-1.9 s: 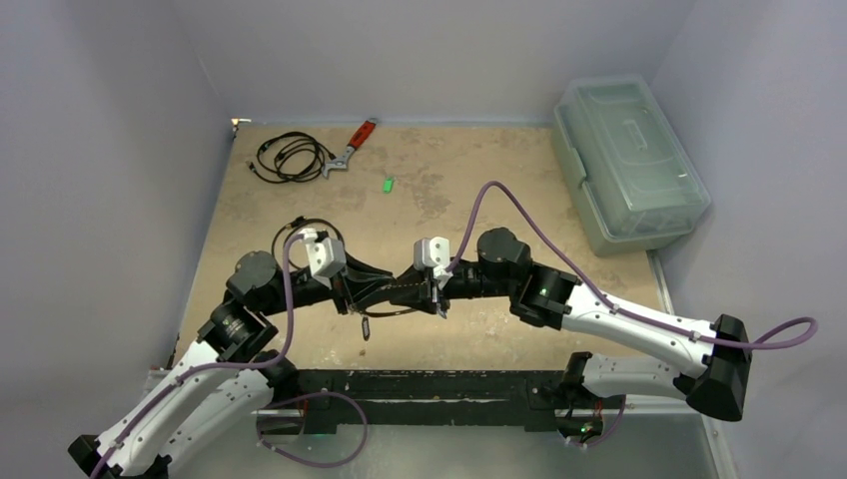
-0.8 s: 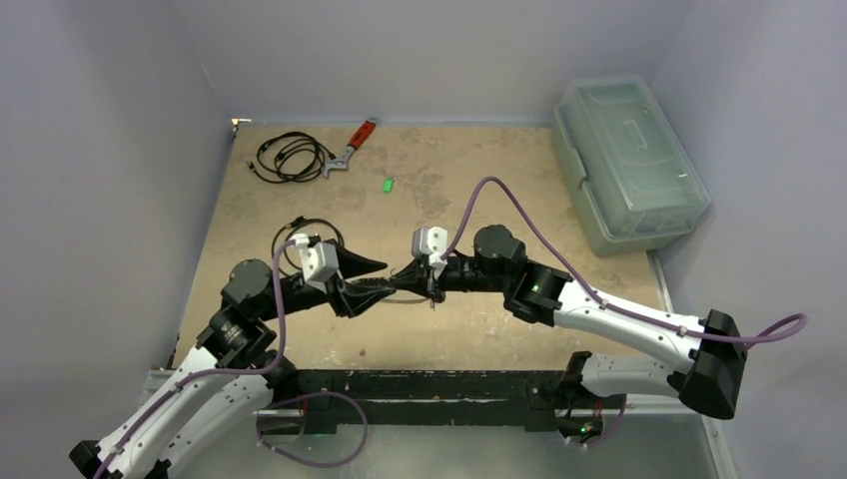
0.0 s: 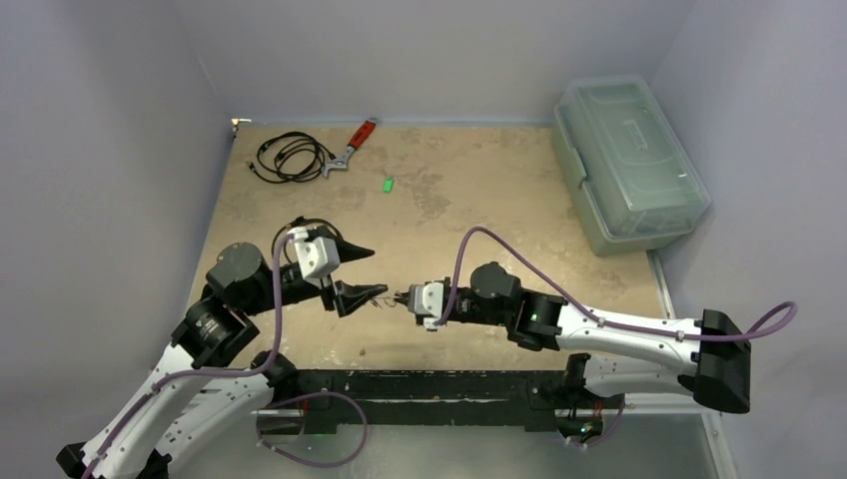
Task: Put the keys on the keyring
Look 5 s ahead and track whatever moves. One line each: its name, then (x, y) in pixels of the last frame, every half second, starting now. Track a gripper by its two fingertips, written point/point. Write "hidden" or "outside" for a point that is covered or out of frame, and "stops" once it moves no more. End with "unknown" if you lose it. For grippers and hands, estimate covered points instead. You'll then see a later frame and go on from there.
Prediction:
large metal keyring: (401, 299) (403, 290) (411, 275) (426, 251) (436, 233) (434, 233) (432, 236) stops
robot's left gripper: (376, 253)/(387, 284) (347, 216)/(375, 234) (365, 195)/(391, 203) (392, 169)/(411, 174) (390, 181)/(403, 187) (389, 164)/(399, 168) (390, 169)/(397, 171) (390, 173)/(396, 175) stops
robot's right gripper: (394, 296)/(394, 296) (398, 290)/(398, 289) (400, 285)/(400, 284) (442, 238)/(442, 237) (444, 235)/(445, 234) (442, 237)/(442, 237) (439, 238)/(439, 238) stops

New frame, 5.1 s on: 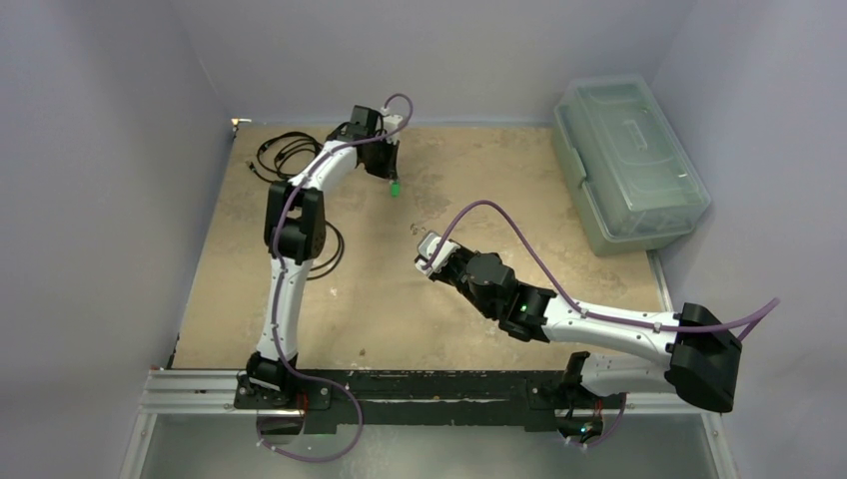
key with green tag: (394, 188) (393, 173) (384, 198) (387, 234) (388, 254) (381, 278) (382, 306) (385, 315) (387, 322) (388, 328) (389, 331)
large metal keyring: (429, 241) (427, 242) (397, 285) (395, 302) (394, 310) (394, 323) (394, 333) (394, 341) stops
key with black tag: hidden hidden (386, 286) (375, 306) (376, 311) (379, 325) (375, 341) (369, 354) stops
robot's left gripper: (396, 177)/(396, 177) (394, 165)/(395, 165) (382, 189)/(384, 191) (381, 229)/(382, 231) (385, 246)/(386, 247) (376, 271)/(377, 273) (380, 301)/(380, 303) (382, 309)/(382, 311) (384, 319)/(384, 321) (385, 323)/(385, 325) (387, 328)/(386, 330)
robot's right gripper: (435, 240)/(435, 240) (433, 242)/(433, 242) (402, 282)/(402, 281) (393, 299)/(393, 298) (393, 307)/(393, 306) (393, 316)/(392, 316) (393, 330)/(393, 329) (391, 338)/(391, 337) stops

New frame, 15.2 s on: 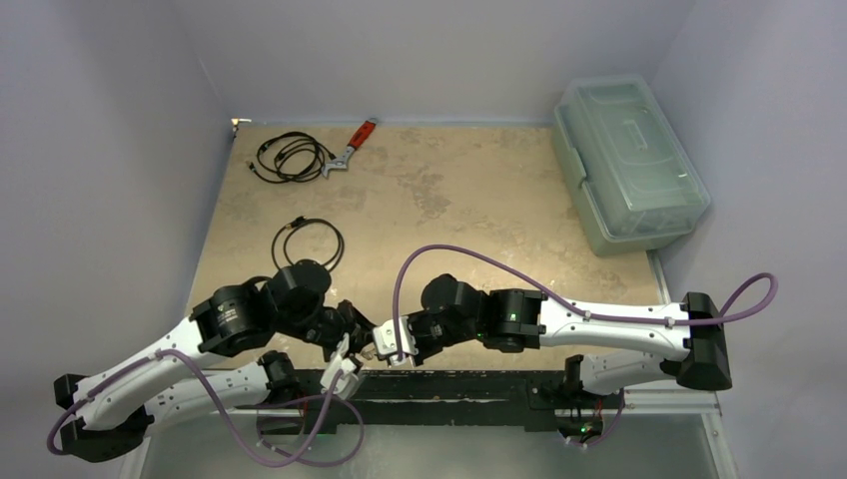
key with green tag: hidden hidden hidden hidden hidden hidden (373, 324) hidden (379, 296) stops
large metal keyring: (384, 348) (384, 348) (384, 349) (384, 348) (384, 346) (387, 342) (392, 337) hidden (404, 333) stops
robot's left gripper: (383, 334)/(383, 336) (386, 336)/(385, 337) (388, 338)/(387, 340) (385, 345)/(384, 347) (381, 339)/(380, 341) (376, 338)/(376, 340) (371, 307)/(371, 309) (378, 273)/(382, 312) (375, 269)/(382, 315) (402, 311)/(397, 336) (408, 324)/(404, 338)
robot's right gripper: (391, 342)/(391, 342) (390, 343)/(390, 343) (390, 344)/(390, 343) (391, 339)/(391, 339) (391, 336)/(391, 335) (394, 331)/(394, 330) (402, 330)/(402, 330) (410, 333)/(410, 333) (406, 331)/(406, 330) stops

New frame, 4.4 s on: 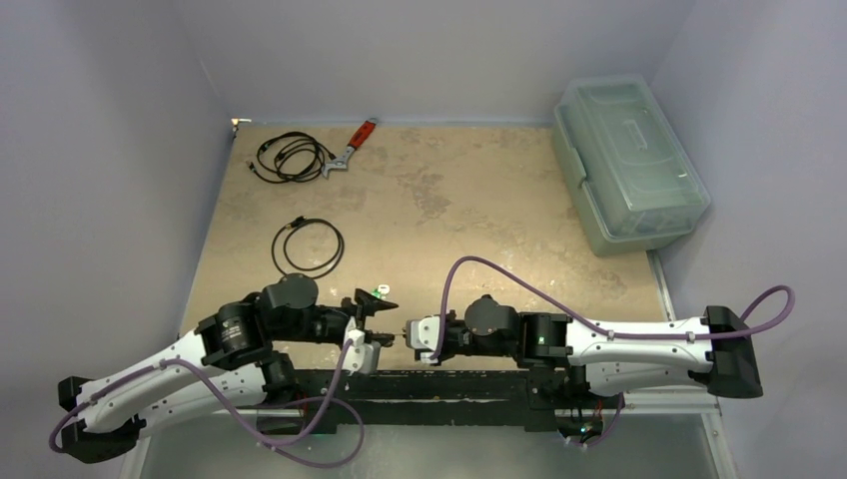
large metal keyring: (404, 335) (402, 334) (399, 335) (395, 338) (404, 334) (406, 335) (407, 336) (407, 331) (405, 325) (404, 318) (419, 311)
key with black tag: (386, 340) hidden hidden (396, 306) (403, 317) (408, 349) (413, 380) (416, 360) (419, 324) (422, 288) (412, 310)
robot's left gripper: (399, 308)/(395, 336) (407, 322)/(403, 338) (409, 330)/(408, 332) (404, 321)/(404, 323) (403, 318)/(403, 320) (402, 318)/(402, 320) (403, 317)/(403, 319) (404, 315)/(404, 317) (404, 305)/(403, 329) (383, 287)/(390, 339) (365, 264)/(401, 291)
robot's right gripper: (403, 333)/(403, 332) (402, 334)/(402, 334) (403, 333)/(403, 333) (399, 330)/(401, 312) (401, 324)/(403, 313) (404, 320)/(406, 311) (403, 318)/(406, 308) (402, 313)/(403, 313) (406, 307)/(406, 307) (413, 297)/(413, 297) (428, 289)/(428, 289)

